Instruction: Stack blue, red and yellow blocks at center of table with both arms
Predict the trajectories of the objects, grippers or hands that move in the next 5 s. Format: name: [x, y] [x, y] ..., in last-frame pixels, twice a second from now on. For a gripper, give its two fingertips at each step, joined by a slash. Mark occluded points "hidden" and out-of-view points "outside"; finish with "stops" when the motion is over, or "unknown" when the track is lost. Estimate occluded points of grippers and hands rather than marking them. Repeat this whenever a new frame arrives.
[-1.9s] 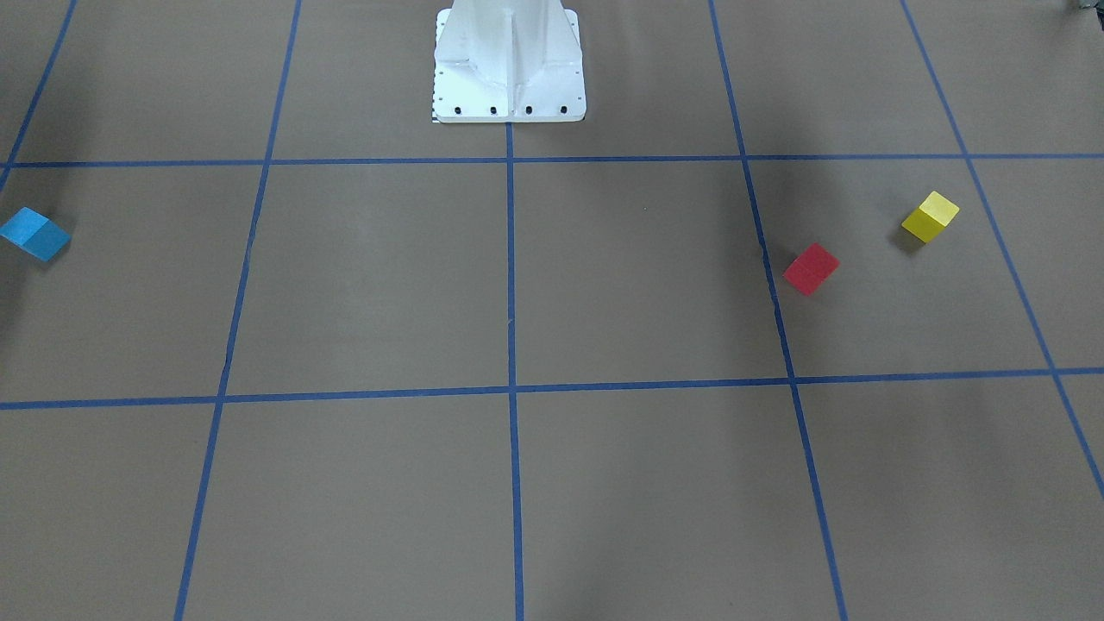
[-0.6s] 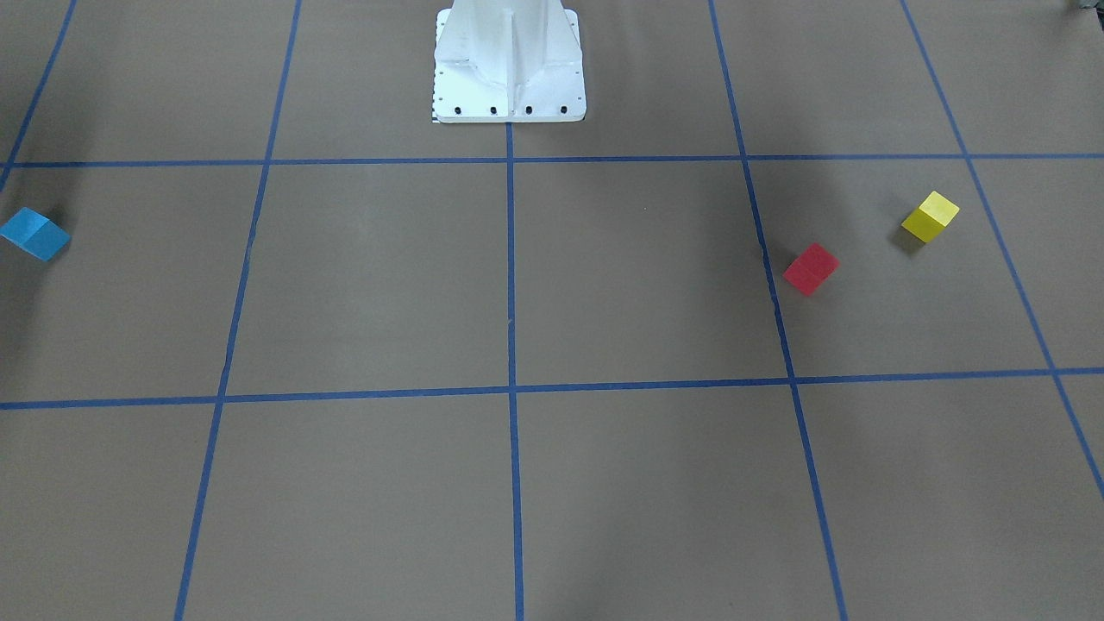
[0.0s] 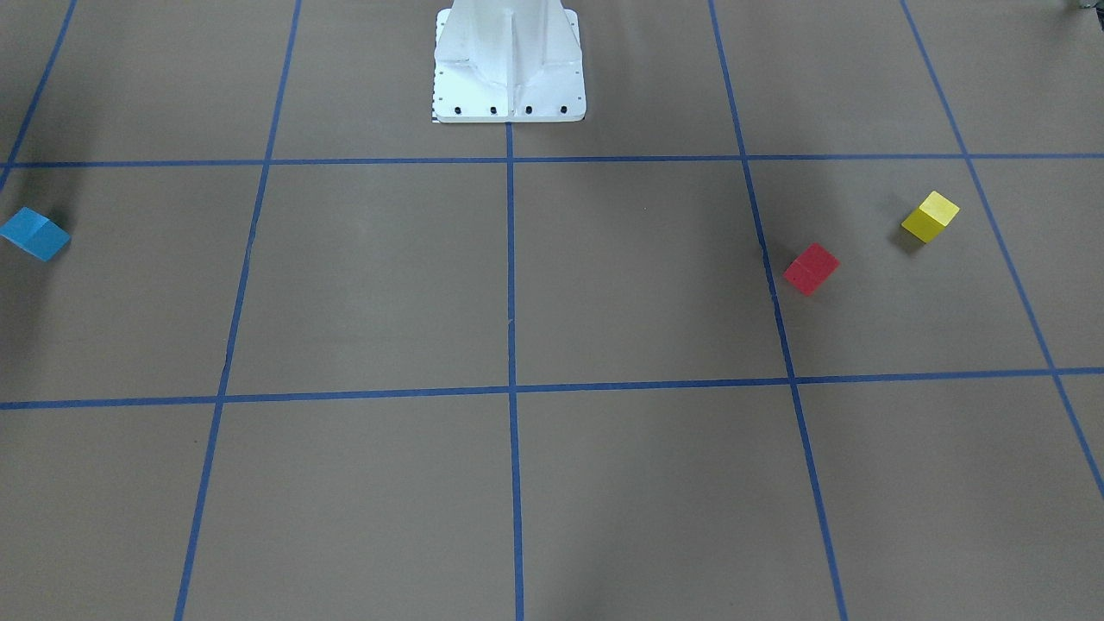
blue block: [34, 235] [34, 235] [34, 235] [34, 235] [34, 235] [50, 240] [68, 247] [96, 257] [221, 298] [342, 331] [453, 329]
robot's right gripper: outside outside outside [16, 254]/outside [39, 258]/outside [58, 260]/[12, 242] [60, 257]/[31, 248] [115, 275]/[82, 272] [227, 318]/[191, 322] [377, 340]/[340, 344] [506, 340]/[470, 341]

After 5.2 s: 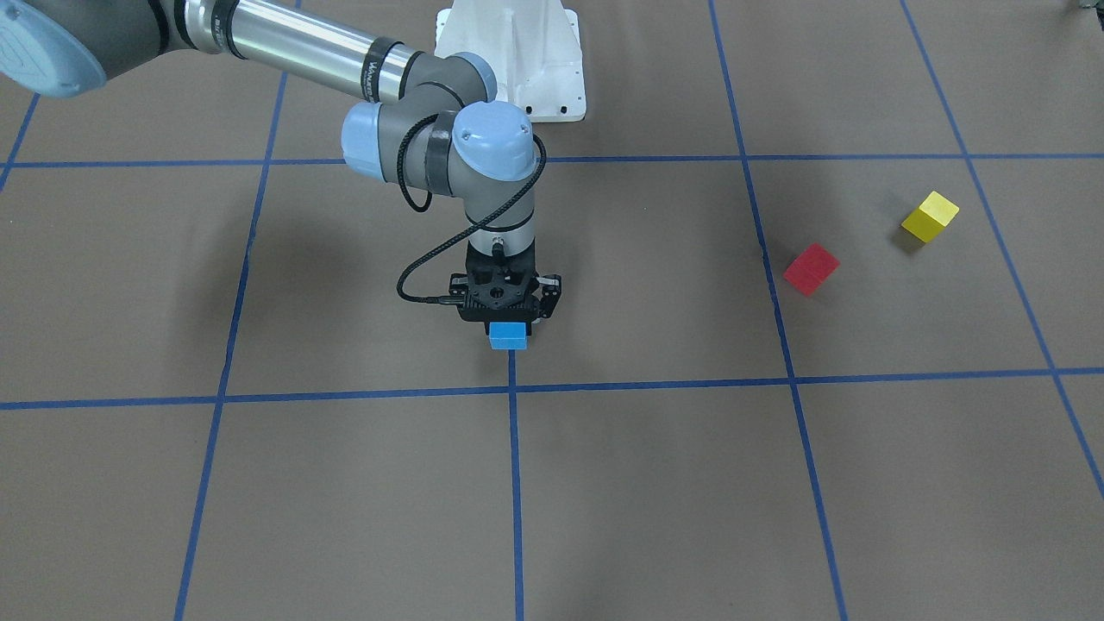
red block: [811, 267] [811, 267] [811, 267] [811, 267] [811, 267] [811, 267] [811, 267] [811, 267] [811, 267] [806, 267] [753, 272]
robot's left gripper: outside outside outside outside outside/[1038, 255] [988, 284]/[925, 244] [899, 280]/[847, 240] [848, 277]/[801, 240] [838, 282]/[792, 247] [822, 282]/[789, 256] [800, 282]/[772, 261]
robot's right gripper: [532, 331]/[497, 331] [535, 323]/[501, 324] [542, 322]/[489, 323] [532, 339]/[465, 340] [355, 395]/[275, 404] [53, 402]/outside outside outside outside outside outside

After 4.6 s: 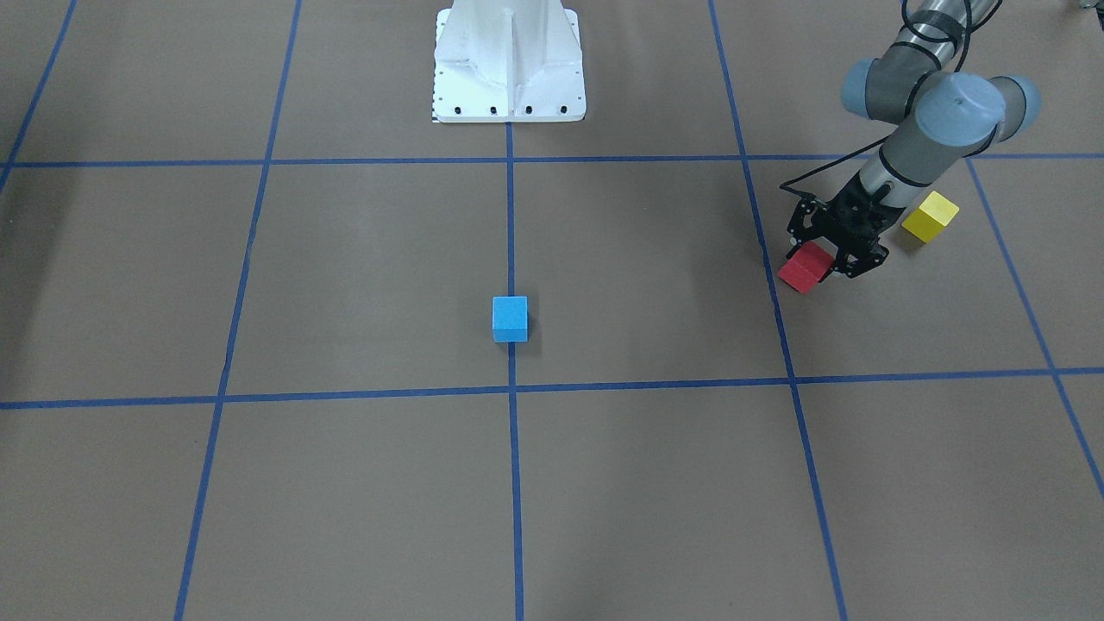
red block: [806, 267] [747, 273] [685, 278] [575, 279] [532, 286] [521, 296] [512, 303] stops
robot's left gripper: [820, 281]/[789, 258] [795, 283]/[766, 262] [696, 285]/[661, 269] [579, 276]/[541, 270] [536, 294]/[498, 293] [531, 306]/[493, 306] stops

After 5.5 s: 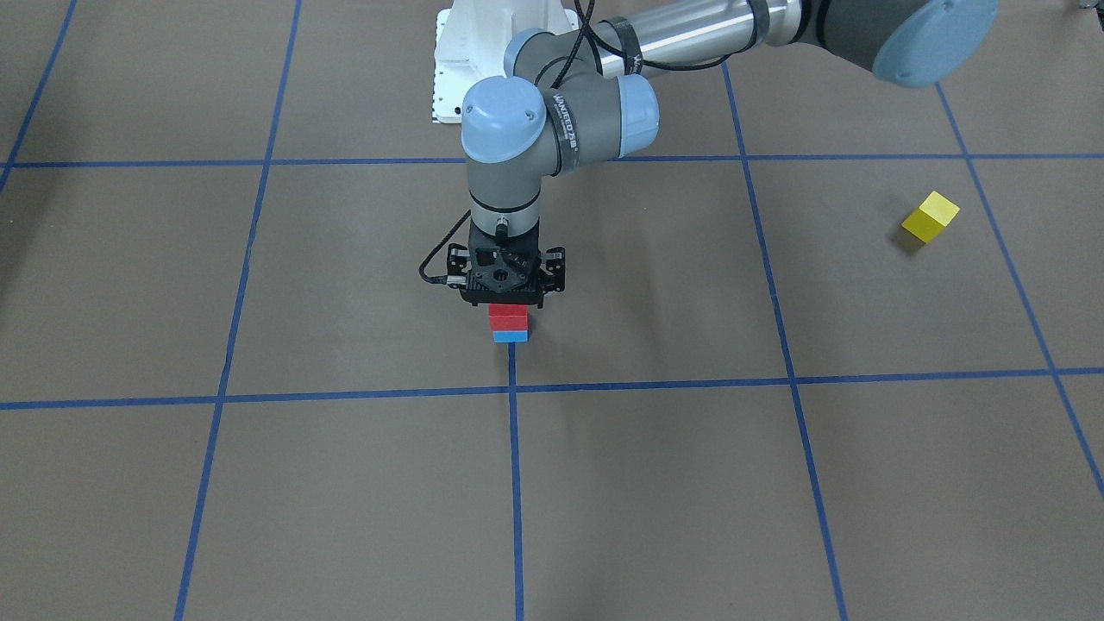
yellow block: [930, 216] [930, 216] [930, 216] [930, 216] [930, 216] [930, 216] [930, 216] [930, 216] [930, 216] [930, 216] [879, 226]
robot's left gripper: [536, 308]/[479, 306] [537, 306]/[473, 301] [611, 297]/[544, 283] [797, 280]/[731, 256] [934, 252]/[873, 224] [975, 242]/[920, 217] [973, 223]/[920, 200] [974, 227]/[921, 205] [958, 229]/[906, 206] [947, 236]/[900, 214] [919, 233]/[890, 219]

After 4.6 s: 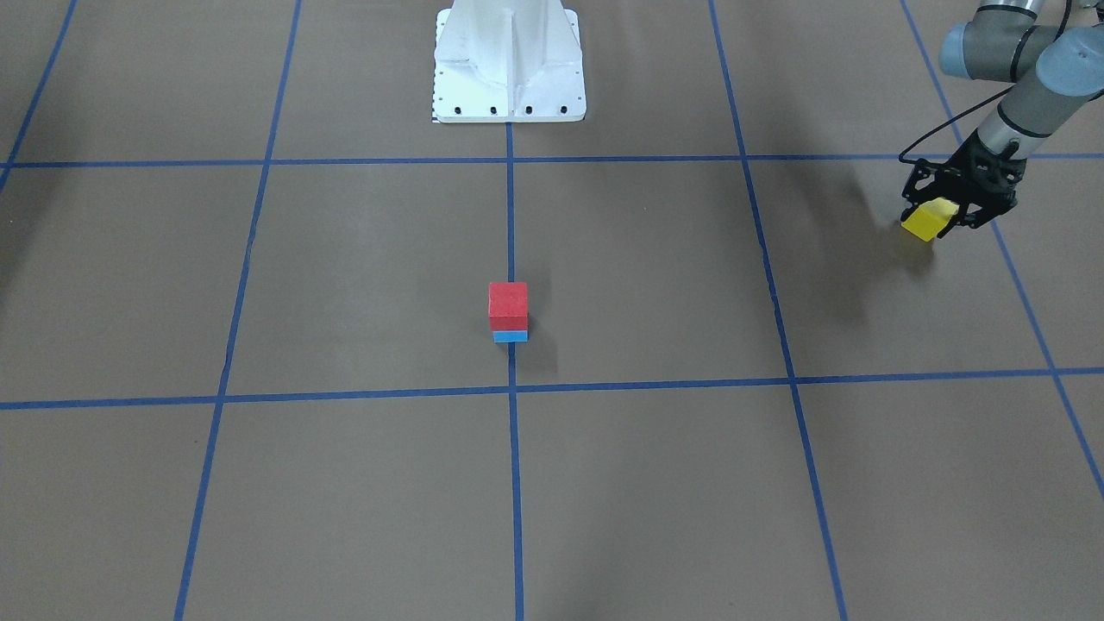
yellow block: [930, 216] [872, 227] [814, 239] hidden hidden hidden hidden hidden hidden hidden hidden
robot's left gripper: [945, 236]/[900, 216] [915, 233]/[885, 218] [838, 255]/[804, 243] [669, 259]/[629, 253] [539, 282]/[498, 279] [514, 307]/[475, 305] [517, 310]/[478, 308] [522, 313]/[483, 312] stops

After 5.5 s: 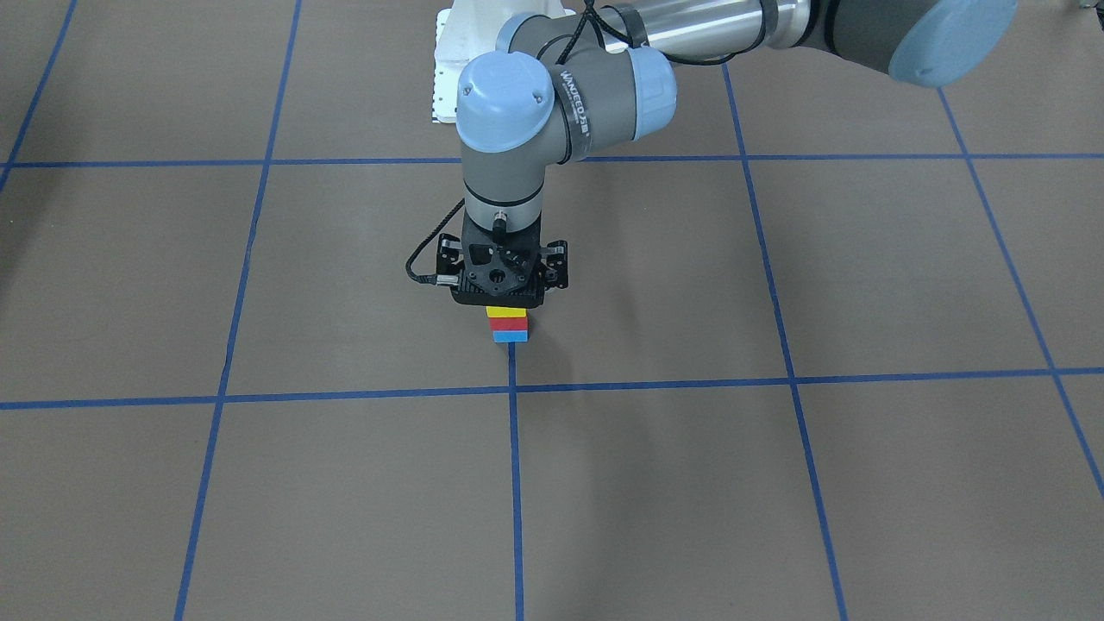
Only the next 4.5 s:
robot's left gripper: [538, 303]/[470, 299] [641, 277]/[567, 264] [921, 286]/[842, 257] outside/[1053, 216] outside outside stops

